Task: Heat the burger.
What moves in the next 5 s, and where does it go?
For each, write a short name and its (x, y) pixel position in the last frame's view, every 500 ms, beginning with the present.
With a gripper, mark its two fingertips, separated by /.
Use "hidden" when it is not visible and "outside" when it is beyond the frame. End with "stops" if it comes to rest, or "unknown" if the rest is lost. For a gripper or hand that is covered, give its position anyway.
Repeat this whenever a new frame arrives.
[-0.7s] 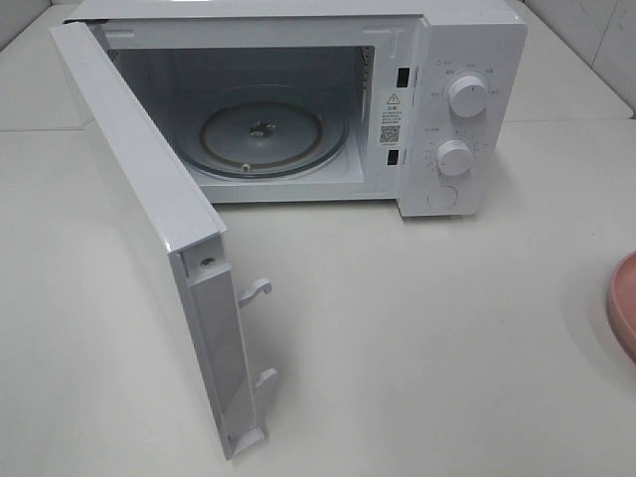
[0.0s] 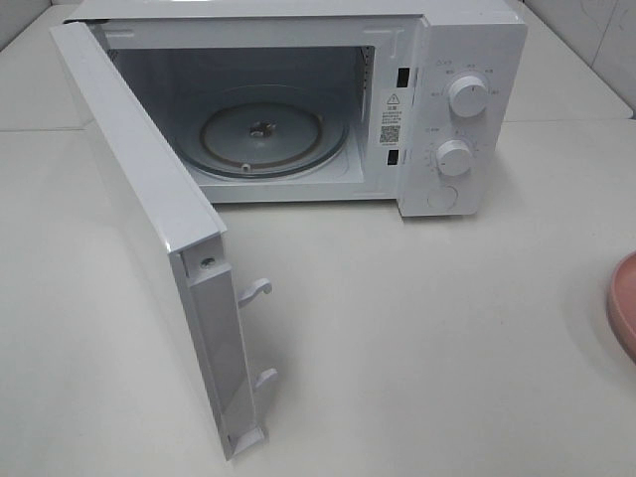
white microwave door: (164, 219) (164, 219) (164, 219) (164, 219) (164, 219) (164, 219) (164, 219) (181, 214) (232, 170) (247, 133) (248, 125)
black gripper: outside outside outside outside outside outside (70, 185)/(59, 234) (118, 197)/(113, 242) (184, 184)/(191, 225) (228, 154)/(250, 192) (260, 144)/(292, 184)

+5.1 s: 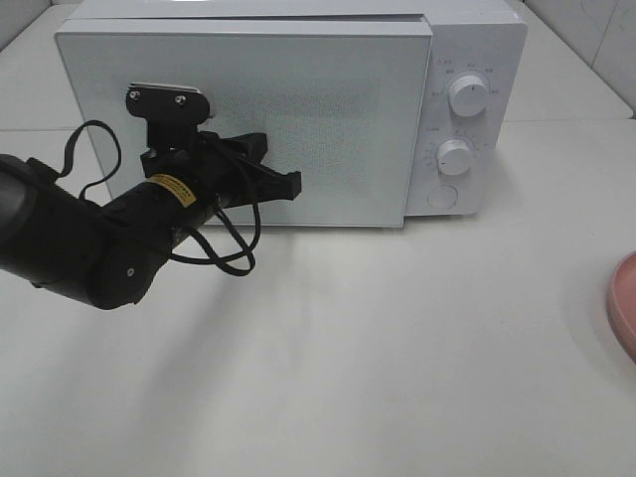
black gripper: (266, 143)/(300, 184) (303, 131)/(339, 177) (324, 101)/(371, 142) (350, 156)/(397, 180) (270, 248)/(310, 221) (124, 266)/(131, 194) outside outside outside outside outside

